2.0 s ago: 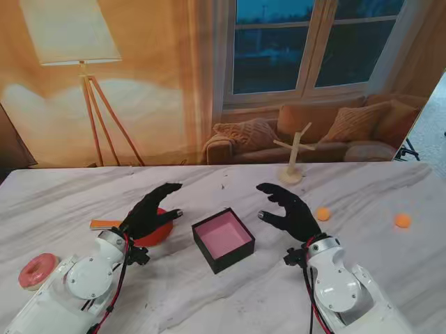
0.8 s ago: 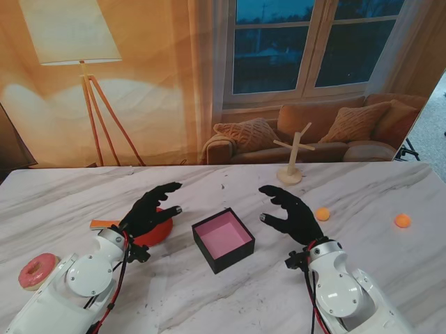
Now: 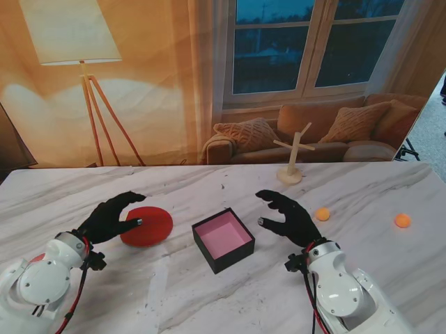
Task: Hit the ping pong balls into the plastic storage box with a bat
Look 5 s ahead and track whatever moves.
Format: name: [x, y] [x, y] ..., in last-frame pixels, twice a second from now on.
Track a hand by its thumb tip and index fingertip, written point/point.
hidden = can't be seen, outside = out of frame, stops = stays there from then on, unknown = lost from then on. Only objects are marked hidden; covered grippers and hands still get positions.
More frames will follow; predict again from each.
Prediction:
red ping pong paddle: [140, 226] [140, 226] [140, 226] [140, 226] [140, 226] [140, 226] [140, 225] [140, 225] [141, 225] [139, 222] [133, 217]
left robot hand: [141, 221]/[145, 198] [105, 232]/[111, 207] [100, 234]/[108, 212] [97, 236]/[106, 215] [99, 232]/[105, 212] [101, 231]/[108, 216] [104, 229]/[109, 217] [103, 230]/[108, 220] [102, 230]/[105, 219] [101, 224]/[104, 213] [97, 215]/[101, 205]
right robot hand: [259, 221]/[256, 194] [252, 226]/[248, 200] [252, 227]/[248, 201] [251, 228]/[247, 202] stops

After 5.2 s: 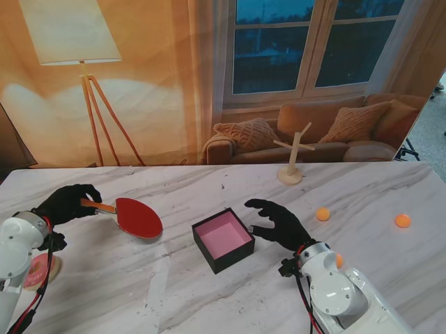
red ping pong paddle: [130, 215] [118, 214] [116, 213] [125, 214] [128, 213] [130, 212] stops
left robot hand: [96, 212]/[100, 202] [93, 202]/[95, 196] [94, 197]/[98, 191] [107, 195]/[112, 189] [115, 194]/[120, 187] [123, 194]/[129, 183] [125, 193]/[132, 178] [127, 195]/[133, 166] [129, 197]/[133, 166] [129, 197]/[134, 171] [132, 196]/[133, 167]

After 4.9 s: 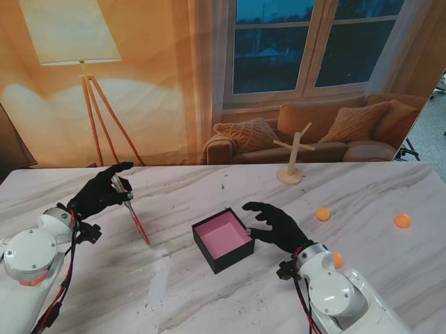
left robot hand: [132, 196]/[132, 164] [133, 198]/[134, 177] [134, 201]/[133, 189] [135, 205]/[134, 198] [136, 211]/[137, 203] [137, 217]/[140, 207] [140, 216]/[142, 207] [143, 215]/[145, 205] [146, 213]/[148, 203] [146, 213]/[149, 197] [145, 212]/[149, 190]

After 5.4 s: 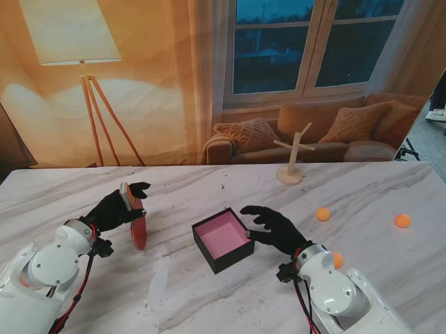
red ping pong paddle: [136, 219] [132, 221] [128, 220] [127, 220] [126, 220] [124, 220] [123, 223] [123, 225] stops
left robot hand: [145, 212]/[149, 185] [142, 216]/[145, 197] [134, 221]/[142, 192] [132, 222]/[140, 193] [132, 222]/[141, 194] [131, 219]/[138, 193] [132, 218]/[136, 195] [131, 218]/[137, 198] [130, 219]/[136, 204] [129, 222]/[130, 214] [127, 223]/[128, 213]

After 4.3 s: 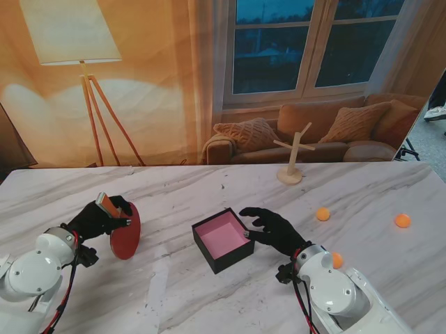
red ping pong paddle: [122, 226] [120, 226] [121, 225] [131, 217] [151, 202] [168, 195] [180, 195] [183, 196] [187, 198] stops
left robot hand: [130, 222]/[131, 214] [127, 223]/[128, 214] [128, 220]/[128, 212] [138, 211]/[137, 204] [157, 196]/[155, 189] [172, 188]/[170, 182] [182, 188]/[180, 181] [185, 189]/[183, 183] [188, 191]/[186, 184] stops
right robot hand: [245, 234]/[240, 213] [245, 233]/[240, 213] [245, 232]/[240, 212] [246, 230]/[241, 210] [251, 227]/[246, 205] [261, 218]/[258, 198] [274, 208]/[272, 191] [290, 206]/[292, 191] [306, 205]/[311, 190] [311, 214]/[314, 198] [312, 218]/[316, 201]

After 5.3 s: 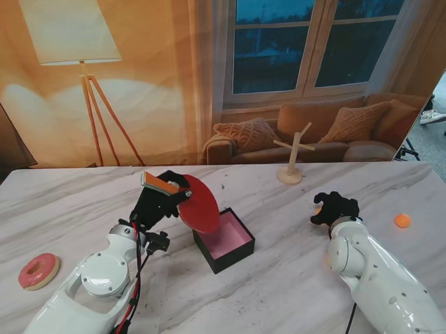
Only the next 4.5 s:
red ping pong paddle: [189, 200] [189, 200] [190, 201] [190, 201] [189, 201] [186, 201] [176, 203] [162, 207] [144, 219] [140, 230]
orange ping pong ball: [322, 214] hidden hidden hidden hidden hidden [282, 193] [256, 195] [226, 197] [210, 195]
left robot hand: [190, 193]/[189, 186] [191, 194]/[189, 186] [191, 194]/[190, 187] [191, 194]/[190, 187] [191, 194]/[189, 187] [188, 194]/[186, 187] [176, 196]/[176, 189] [161, 200]/[161, 193] [143, 211]/[143, 205] [137, 221]/[138, 216]
right robot hand: [311, 219]/[315, 202] [313, 220]/[316, 206] [311, 221]/[316, 210] [311, 222]/[316, 211] [309, 219]/[313, 208] [299, 210]/[299, 202] [278, 200]/[278, 191] [247, 200]/[246, 191] [217, 202]/[216, 193] [200, 201]/[199, 192]

